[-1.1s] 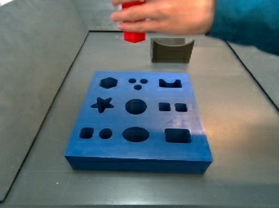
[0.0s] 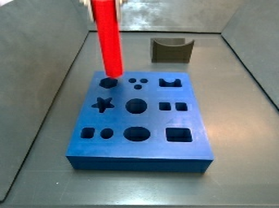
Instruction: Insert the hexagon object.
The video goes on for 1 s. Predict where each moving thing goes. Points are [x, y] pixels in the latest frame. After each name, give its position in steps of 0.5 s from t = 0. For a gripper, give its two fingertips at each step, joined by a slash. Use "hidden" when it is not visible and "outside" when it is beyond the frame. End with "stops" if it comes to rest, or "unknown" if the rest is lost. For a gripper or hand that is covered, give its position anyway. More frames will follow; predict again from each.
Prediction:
red hexagonal peg: [109, 36] [107, 46] [95, 53]
robot gripper: [93, 22]/[119, 22] [91, 35]/[117, 34] [80, 44]/[104, 44]

